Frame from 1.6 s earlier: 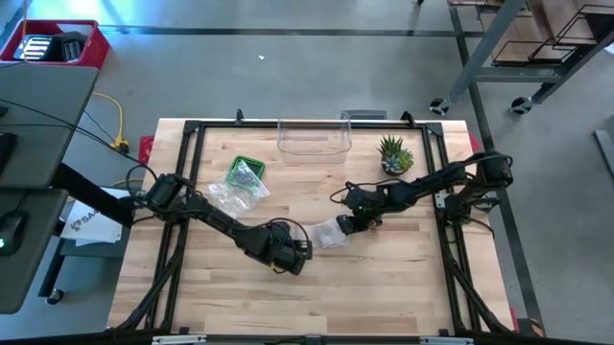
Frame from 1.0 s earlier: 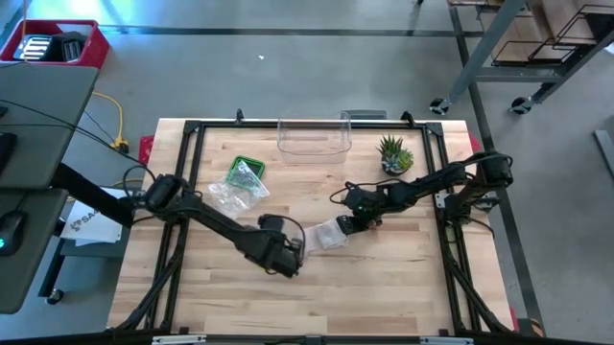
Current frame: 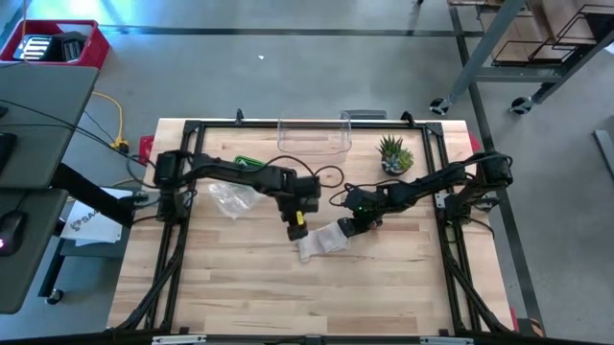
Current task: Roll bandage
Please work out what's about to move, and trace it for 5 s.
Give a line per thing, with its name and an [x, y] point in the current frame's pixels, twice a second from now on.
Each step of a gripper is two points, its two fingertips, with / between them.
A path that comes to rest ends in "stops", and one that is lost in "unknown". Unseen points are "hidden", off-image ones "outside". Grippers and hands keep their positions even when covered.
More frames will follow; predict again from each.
robot's left gripper: [299, 230]/[301, 237] [301, 230]/[304, 237] [302, 240]/[304, 244] [277, 251]/[277, 251] [302, 233]/[303, 236] [305, 235]/[307, 241] [302, 247]/[304, 254] [308, 255]/[308, 255] [316, 243]/[316, 244] [318, 244]/[318, 244] [312, 252]/[312, 252]

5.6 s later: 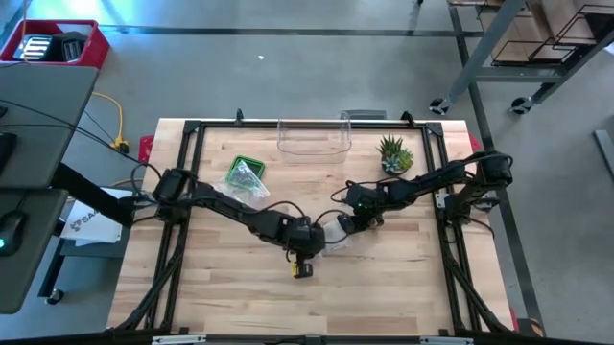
robot's left gripper: [315, 253]/[315, 253] [318, 249]/[318, 249] [315, 251]/[315, 251] [291, 247]/[291, 247] [285, 236]/[285, 236] [311, 240]/[311, 240] [312, 242]/[312, 242] [290, 244]/[290, 244] [287, 242]/[287, 242] [288, 235]/[288, 235] [304, 241]/[304, 241]

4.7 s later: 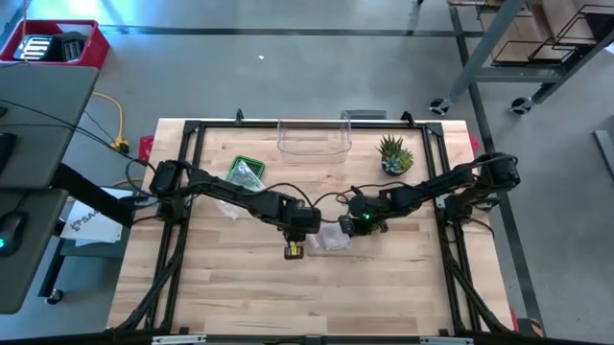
white bandage: [327, 239] [328, 239] [327, 239] [325, 245] [324, 241] [324, 236] [323, 225] [323, 219] stops
robot's left gripper: [303, 237]/[303, 237] [310, 242]/[310, 242] [291, 245]/[291, 245] [286, 247]/[286, 247] [289, 246]/[289, 246] [291, 248]/[291, 248] [286, 247]/[286, 247] [287, 241]/[287, 241] [284, 195]/[284, 195] [266, 192]/[266, 193] [249, 175]/[251, 186]
robot's right gripper: [349, 236]/[349, 236] [348, 236]/[348, 236] [349, 238]/[349, 238] [346, 246]/[346, 246] [343, 239]/[343, 239] [332, 233]/[332, 233] [325, 219]/[326, 219] [316, 204]/[323, 205] [354, 200]/[363, 197] [359, 213]/[367, 212] [347, 215]/[353, 216]

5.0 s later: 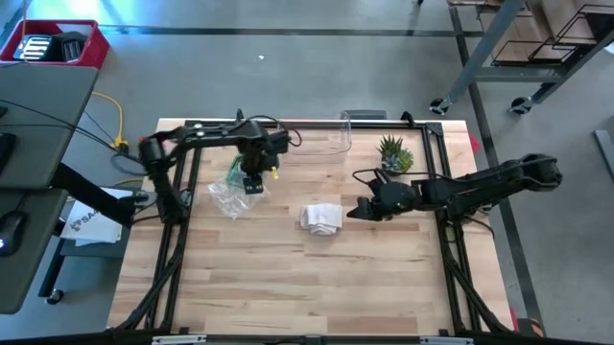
clear zip bag: [237, 192] [237, 192] [237, 192] [238, 189] [245, 176] [244, 175] [244, 175] [244, 175] [244, 174] [253, 165] [263, 147]
robot's left gripper: [249, 175]/[251, 186] [261, 167]/[262, 179] [262, 179]/[260, 191] [260, 190]/[259, 192] [256, 197]/[256, 197] [259, 181]/[259, 181] [239, 204]/[246, 204] [239, 201]/[249, 194] [238, 196]/[244, 189] [259, 186]/[259, 186] [252, 160]/[252, 160]
robot's right gripper: [347, 215]/[353, 216] [347, 213]/[354, 214] [348, 213]/[355, 214] [348, 211]/[355, 212] [348, 212]/[355, 213] [343, 215]/[348, 215] [344, 215]/[348, 214] [344, 212]/[348, 212] [344, 212]/[348, 211] [343, 216]/[347, 216] [333, 191]/[331, 184]

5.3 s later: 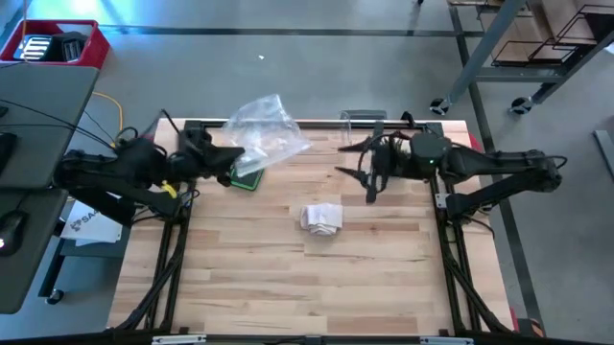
clear zip bag: [265, 134] [281, 146] [286, 148] [289, 150] [302, 126] [325, 165] [325, 181] [319, 182] [313, 182] [306, 181] [292, 174]
robot's left gripper: [246, 150]/[246, 150] [259, 161]/[259, 161] [261, 159]/[261, 159] [265, 162]/[265, 162] [266, 160]/[266, 159] [272, 141]/[272, 149] [288, 156]/[290, 181] [301, 162]/[304, 186] [311, 166]/[315, 184] [301, 167]/[301, 167] [276, 161]/[276, 161]
robot's right gripper: [334, 167]/[336, 151] [322, 145]/[324, 131] [317, 153]/[319, 142] [312, 161]/[313, 155] [327, 138]/[327, 138] [354, 159]/[354, 159] [353, 178]/[353, 178] [340, 178]/[340, 178] [332, 181]/[332, 181] [332, 179]/[332, 174] [331, 170]/[332, 156]

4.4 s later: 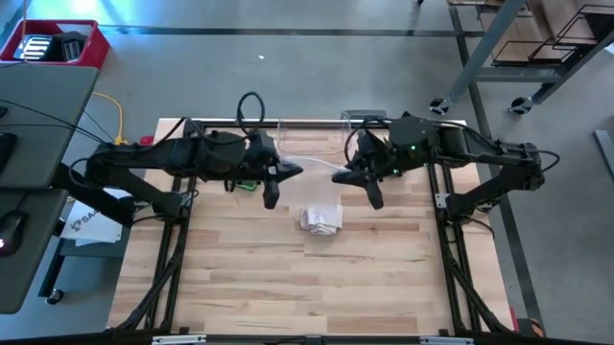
clear zip bag: [309, 182] [295, 175] [282, 169] [280, 166] [277, 163] stops
robot's left gripper: [303, 168]/[303, 168] [280, 158]/[280, 158] [275, 155]/[275, 155] [264, 144]/[264, 144] [266, 149]/[266, 149] [269, 151]/[269, 151] [268, 150]/[268, 150] [268, 146]/[268, 146] [264, 142]/[264, 142] [265, 147]/[265, 147] [268, 148]/[268, 148]
robot's right gripper: [332, 180]/[332, 178] [333, 176]/[333, 162] [326, 154]/[326, 145] [317, 141]/[317, 131] [317, 146]/[316, 136] [317, 143]/[316, 137] stops

